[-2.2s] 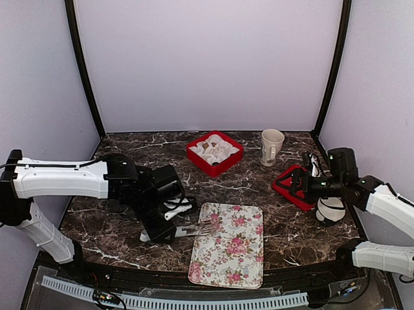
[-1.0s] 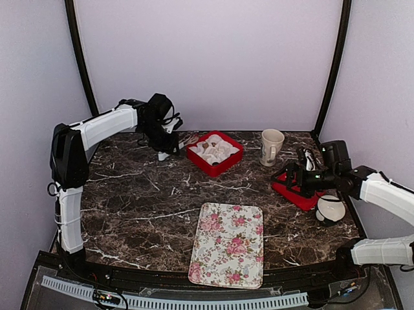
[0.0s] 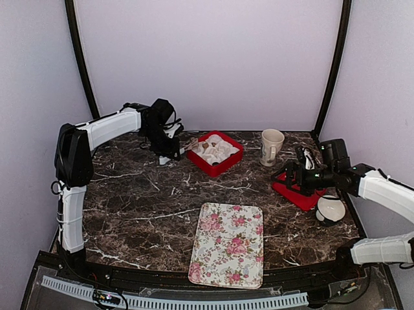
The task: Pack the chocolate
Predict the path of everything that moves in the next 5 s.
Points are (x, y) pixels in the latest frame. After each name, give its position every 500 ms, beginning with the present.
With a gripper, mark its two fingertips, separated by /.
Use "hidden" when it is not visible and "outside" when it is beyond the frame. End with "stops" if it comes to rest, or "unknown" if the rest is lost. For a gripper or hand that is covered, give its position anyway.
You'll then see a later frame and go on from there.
metal tongs with white handle: (179, 151) (179, 148) (170, 144) (192, 189) (210, 227) (216, 241) (219, 245) stops
robot's left gripper: (173, 159)/(179, 160) (173, 157)/(179, 158) (163, 148)/(169, 149) (184, 209)/(189, 214) (202, 235)/(207, 243) (200, 242)/(202, 254) (207, 234)/(208, 257) (206, 210)/(210, 237) (195, 189)/(207, 210) (174, 156)/(193, 160) (173, 142)/(192, 140)
robot's right gripper: (272, 177)/(287, 186) (273, 176)/(288, 185) (273, 173)/(287, 183) (273, 172)/(287, 182) (276, 171)/(290, 182) (276, 170)/(291, 181) (275, 167)/(291, 177) (302, 156)/(320, 167) (311, 168)/(327, 172) (313, 174)/(323, 176) (313, 177)/(318, 178)

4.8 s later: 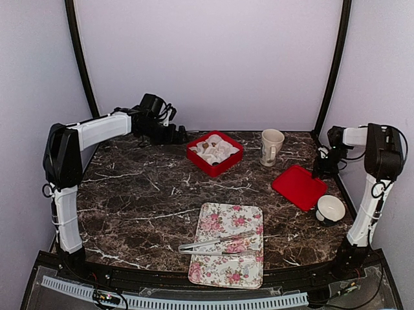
small chocolate piece: (194, 151) (194, 151) (194, 151) hidden hidden hidden hidden (148, 204) hidden hidden hidden
red box with paper cups: (215, 153) (215, 153) (215, 153) (207, 157) (193, 164) (180, 170) (165, 187) stops
red square lid: (299, 187) (293, 184) (287, 181) (286, 178) (284, 176) (283, 174) (271, 178) (251, 176) (229, 187) (224, 191) (220, 195)
robot's left gripper: (169, 143)/(189, 141) (176, 147)/(195, 145) (177, 143)/(196, 141) (173, 149)/(192, 149) (167, 153)/(186, 154) (145, 179)/(164, 181) (128, 202)/(148, 204) (130, 174)/(151, 181) (175, 180)/(182, 213) (196, 201)/(192, 228) (199, 205)/(198, 208)
robot's right gripper: (312, 177)/(319, 178) (313, 177)/(315, 178) (307, 182)/(307, 182) (313, 179)/(313, 179) (314, 178)/(314, 178) (307, 179)/(308, 179) (296, 180)/(297, 180) (276, 169)/(276, 169) (254, 186)/(255, 186) (245, 200)/(245, 200) (240, 196)/(240, 196)

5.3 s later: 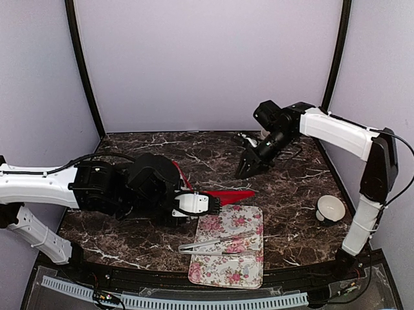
red box with paper cups: (163, 189) (163, 189) (163, 189) (163, 189) (163, 189) (163, 189) (168, 189) (173, 189) stops
red square lid: (217, 197) (196, 157) (194, 146) (192, 149) (188, 153) (187, 160) (186, 163) (183, 160) (171, 168) (166, 173) (167, 177)
robot's left gripper: (196, 200)/(196, 203) (168, 149)/(169, 151) (171, 147)/(172, 148) (164, 150)/(165, 149) (124, 153)/(134, 140) (119, 183)/(132, 170) (143, 177)/(151, 167) (137, 161)/(145, 149) (130, 161)/(139, 150) (140, 176)/(152, 168) (143, 179)/(155, 172)
robot's right gripper: (237, 177)/(242, 178) (237, 133)/(245, 138) (225, 122)/(219, 125) (217, 128)/(217, 129) (209, 129)/(208, 131) (203, 139)/(204, 140) (201, 143)/(202, 144) (201, 142)/(202, 144) (186, 156)/(186, 157) (183, 157)/(184, 159) (184, 160)/(185, 162)

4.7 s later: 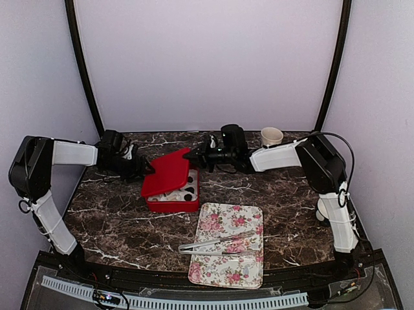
red square lid: (166, 172) (168, 179) (173, 179) (175, 181) (176, 182) (174, 182) (170, 181) stops
robot's left gripper: (144, 178)/(154, 171) (143, 179)/(155, 172) (150, 181)/(160, 176) (154, 182)/(163, 178) (154, 182)/(164, 178) (155, 180)/(165, 177) (152, 176)/(163, 175) (152, 175)/(163, 175) (152, 175)/(163, 174) (152, 174)/(163, 174) (139, 177)/(152, 175)
robot's right gripper: (184, 158)/(184, 159) (186, 165)/(187, 167) (192, 162)/(194, 167) (206, 156)/(216, 167) (195, 171)/(205, 181) (195, 179)/(200, 184) (189, 178)/(198, 189) (198, 157)/(207, 170) (195, 169)/(201, 176) stops

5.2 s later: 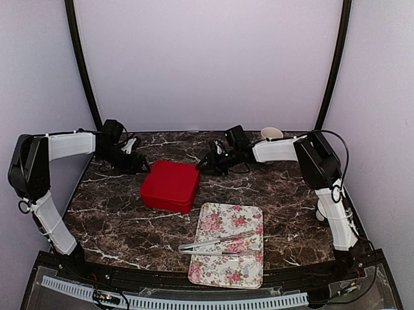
red box with paper cups: (170, 189) (170, 189) (170, 189) (170, 189) (170, 189) (170, 189) (171, 189) (170, 188) (168, 187) (163, 191) (163, 200)
red square lid: (170, 181) (170, 181) (170, 181) (170, 181) (170, 182) (170, 182) (171, 182) (170, 182) (167, 181) (163, 185) (162, 193)
robot's left gripper: (137, 173)/(150, 171) (162, 172)/(167, 174) (179, 197)/(182, 200) (178, 184)/(181, 186) (179, 200)/(182, 202) (175, 191)/(180, 194) (143, 198)/(157, 200) (146, 201)/(159, 195) (143, 189)/(156, 182) (141, 187)/(153, 185) (139, 196)/(150, 194)
robot's right gripper: (197, 170)/(201, 173) (196, 170)/(201, 173) (197, 171)/(201, 174) (197, 171)/(202, 174) (197, 171)/(201, 174) (196, 172)/(203, 176) (191, 161)/(202, 167) (186, 165)/(194, 170) (185, 184)/(192, 189) (176, 205)/(185, 208) (182, 199)/(194, 201)

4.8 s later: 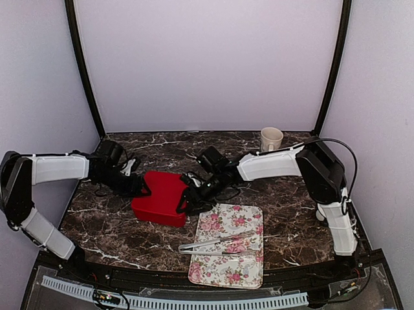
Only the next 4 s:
robot's left gripper: (139, 195)/(151, 193) (136, 167)/(146, 167) (146, 169)/(148, 170) (149, 178)/(150, 178) (144, 195)/(145, 196) (142, 207)/(144, 208) (132, 178)/(149, 179) (123, 147)/(146, 144) (119, 155)/(141, 149)
robot's right gripper: (178, 211)/(189, 213) (188, 168)/(198, 169) (183, 169)/(186, 169) (185, 179)/(188, 179) (174, 200)/(176, 199) (175, 214)/(179, 213) (177, 186)/(189, 184) (216, 147)/(236, 149) (281, 147)/(301, 153)

